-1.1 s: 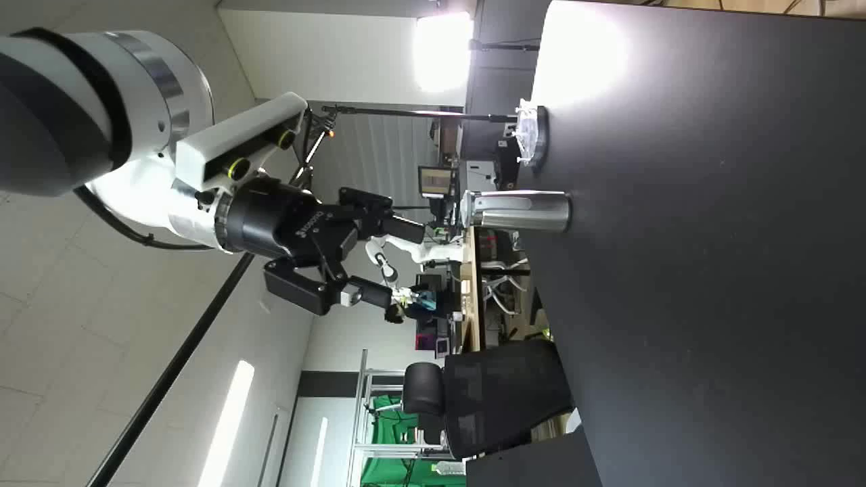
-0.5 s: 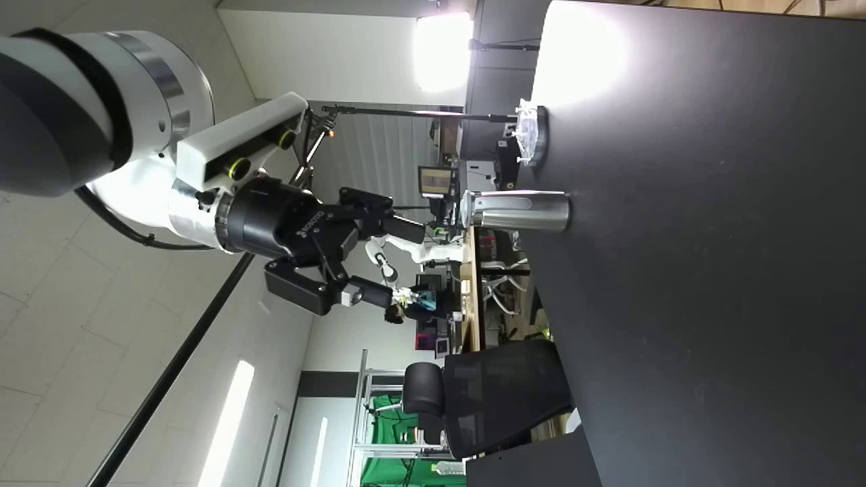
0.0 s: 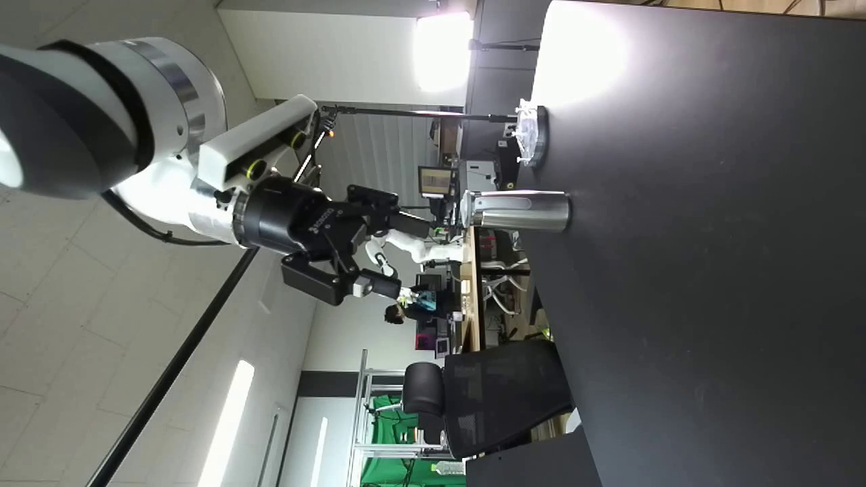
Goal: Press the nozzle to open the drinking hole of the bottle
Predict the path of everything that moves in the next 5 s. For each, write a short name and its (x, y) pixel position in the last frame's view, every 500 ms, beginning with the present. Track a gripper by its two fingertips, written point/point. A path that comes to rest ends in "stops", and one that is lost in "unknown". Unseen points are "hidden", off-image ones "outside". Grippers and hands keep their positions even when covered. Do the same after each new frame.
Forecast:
black robot gripper: (428, 230)/(399, 289) (424, 216)/(408, 260) (417, 222)/(413, 241) (431, 222)/(428, 226) (445, 209)/(443, 214) (448, 201)/(445, 206) (448, 200)/(446, 204) (449, 199)/(447, 203) (452, 201)/(450, 205) stops

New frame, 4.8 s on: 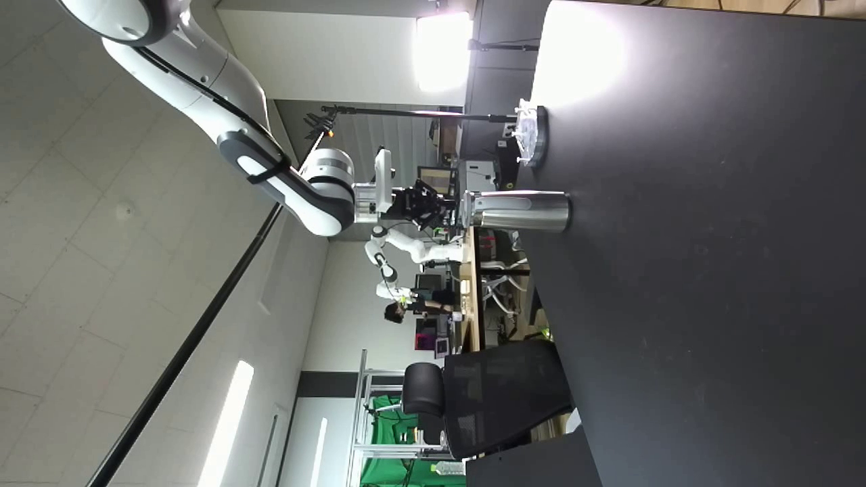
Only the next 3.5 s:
black robot gripper: (456, 203)/(455, 207) (460, 203)/(459, 207) (463, 202)/(463, 206) (463, 201)/(463, 206) (459, 204)/(459, 210) (452, 208)/(450, 218) (443, 201)/(441, 223) (438, 193)/(436, 225)

